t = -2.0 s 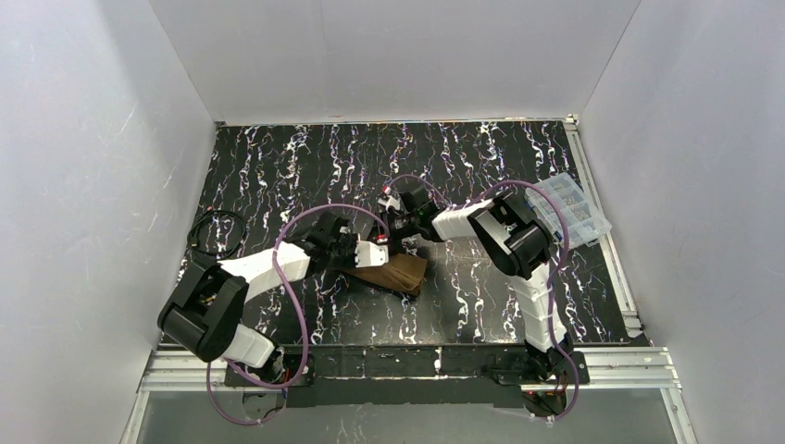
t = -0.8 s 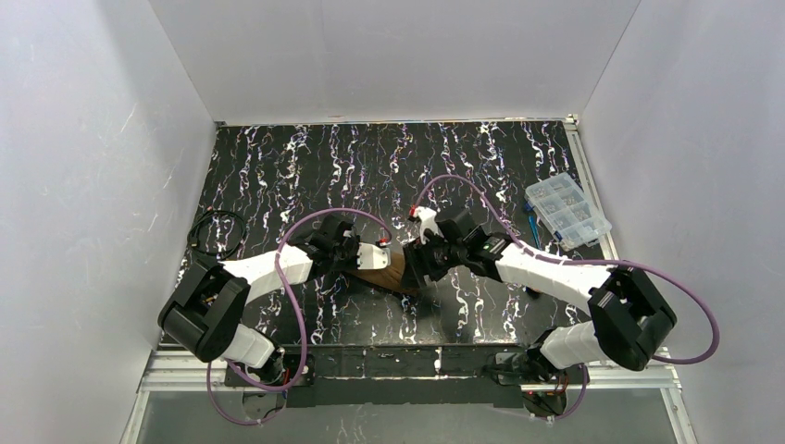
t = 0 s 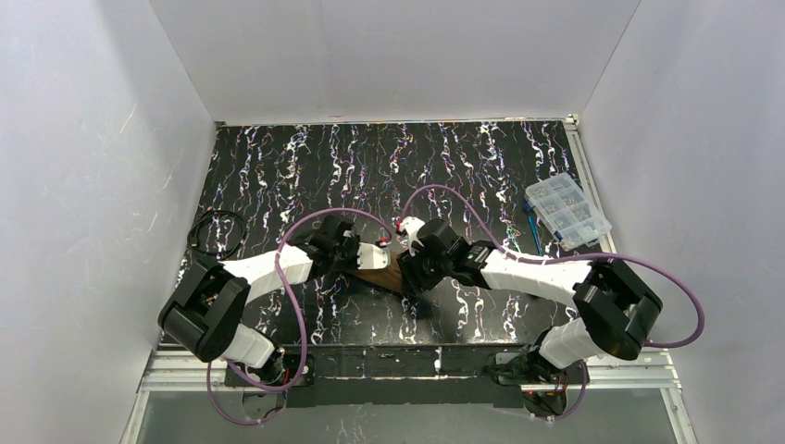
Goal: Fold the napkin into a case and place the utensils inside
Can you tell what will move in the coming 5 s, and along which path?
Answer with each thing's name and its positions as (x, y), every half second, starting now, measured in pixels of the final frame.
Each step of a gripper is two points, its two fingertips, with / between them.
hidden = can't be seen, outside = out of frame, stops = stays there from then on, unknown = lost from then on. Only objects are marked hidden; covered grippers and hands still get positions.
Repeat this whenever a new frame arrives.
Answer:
right gripper: (406, 291)/(415, 297) (412, 279)/(420, 283) (412, 270)/(419, 273) (405, 264)/(411, 267) (411, 260)/(417, 264) (411, 260)/(417, 264) (410, 260)/(416, 264) (409, 260)/(415, 264) (408, 252)/(417, 255) (417, 239)/(427, 241) (404, 265)/(411, 267)

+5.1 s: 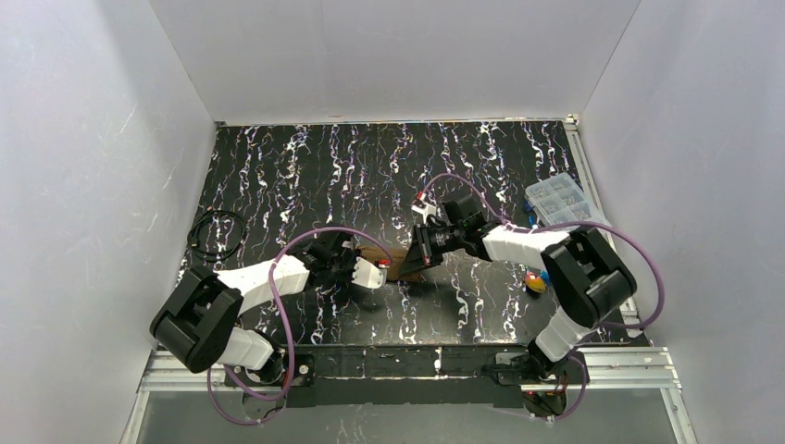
right gripper: (400, 272)/(406, 275) (395, 270)/(401, 272) (389, 261)/(395, 264) (383, 252)/(389, 255) (390, 241)/(397, 243) (398, 269)/(404, 271) (406, 265)/(413, 267) (408, 264)/(414, 266) (396, 260)/(403, 263) (381, 255)/(388, 259) (367, 251)/(375, 255)

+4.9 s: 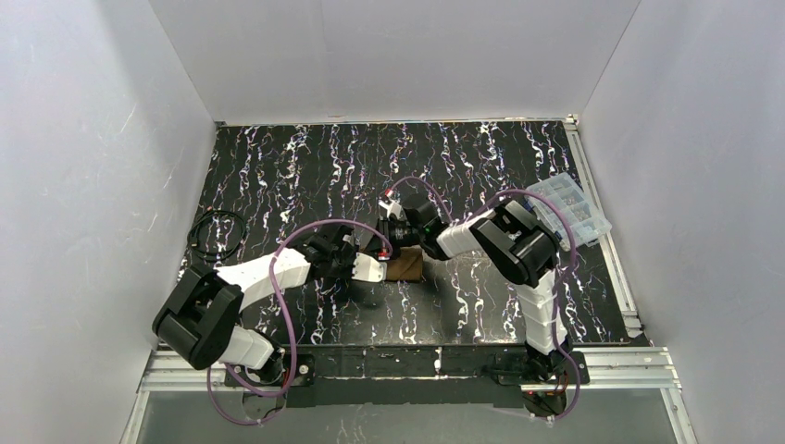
left gripper: (342, 280)/(348, 269) (337, 279)/(344, 268) (332, 273)/(340, 264) (330, 259)/(340, 257) (328, 275)/(335, 272) (329, 277)/(335, 273) (331, 272)/(337, 269) (330, 274)/(336, 272) (327, 272)/(333, 270) (325, 275)/(331, 269) (323, 283)/(327, 271)
right gripper: (368, 250)/(375, 255) (363, 253)/(370, 257) (358, 256)/(365, 260) (354, 260)/(361, 263) stops

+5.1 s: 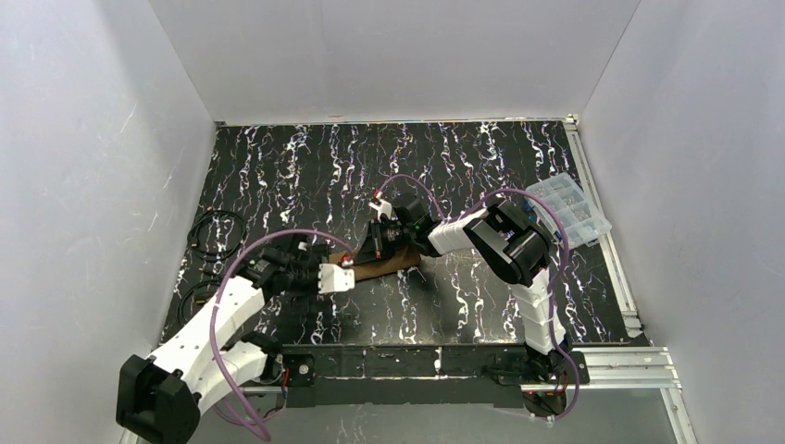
brown napkin: (370, 264) (372, 264) (374, 263) (376, 262) (380, 261) (387, 264) (402, 271) (419, 244) (439, 242) (412, 258) (403, 260)
left gripper: (323, 286)/(326, 271) (327, 298)/(334, 275) (333, 297)/(341, 272) (339, 291)/(347, 271) (340, 285)/(348, 271) (345, 280)/(352, 275) (367, 282)/(374, 279) (400, 252)/(406, 248) (407, 248)/(413, 242) (370, 268)/(376, 262) (360, 271)/(366, 265)
right gripper: (353, 261)/(359, 265) (355, 260)/(361, 263) (359, 259)/(365, 262) (361, 259)/(368, 262) (367, 254)/(374, 258) (378, 237)/(386, 240) (396, 231)/(406, 234) (430, 211)/(441, 215) (453, 195)/(464, 200) (420, 222)/(430, 225) (383, 250)/(390, 253)

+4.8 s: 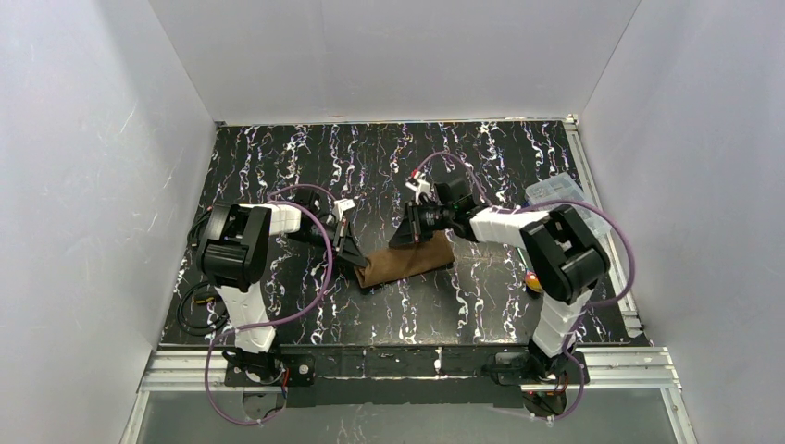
left gripper: (363, 269)/(369, 262) (353, 271)/(361, 268) (349, 261)/(360, 261) (355, 275)/(362, 274) (355, 278)/(363, 275) (356, 281)/(364, 276) (343, 275)/(369, 262) (326, 244)/(346, 244) (316, 215)/(337, 218) (307, 204)/(328, 205) (303, 204)/(324, 206)
right gripper: (389, 244)/(396, 248) (375, 259)/(381, 261) (372, 259)/(378, 261) (376, 256)/(382, 258) (401, 247)/(408, 250) (426, 238)/(433, 241) (445, 196)/(470, 201) (523, 209)/(551, 231) (523, 196)/(543, 212) (515, 209)/(534, 224) (515, 225)/(531, 236)

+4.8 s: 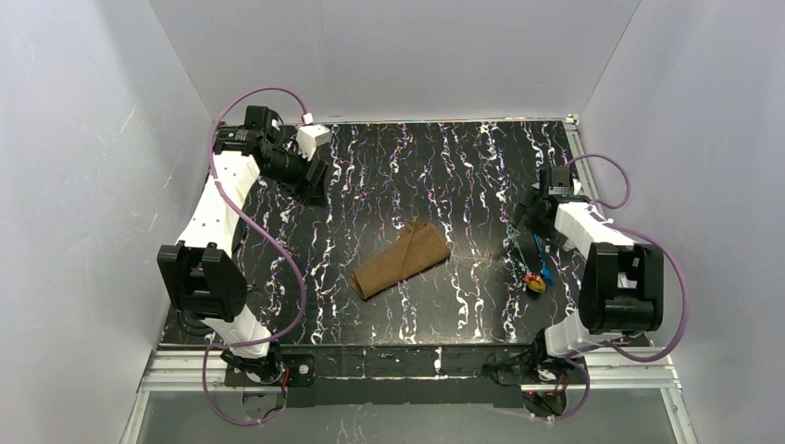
iridescent spoon: (525, 262) (526, 260) (525, 260) (524, 260) (520, 258) (513, 255) (504, 251) (500, 250) (504, 231) (447, 211) (381, 221)
left gripper: (304, 204)/(325, 205) (302, 205)/(322, 208) (300, 205)/(321, 209) (299, 205)/(320, 209) (300, 205)/(321, 209) (301, 207)/(322, 210) (302, 207)/(323, 211) (300, 209)/(321, 215) (303, 210)/(325, 216) (302, 215)/(329, 220) (297, 231)/(329, 238)
right gripper: (514, 223)/(531, 235) (518, 228)/(532, 238) (504, 228)/(517, 233) (493, 219)/(509, 228) (497, 226)/(515, 240) (504, 247)/(521, 262) (503, 256)/(519, 276) (497, 261)/(512, 280) (503, 249)/(515, 261) (463, 228)/(472, 233) (411, 229)/(419, 230)

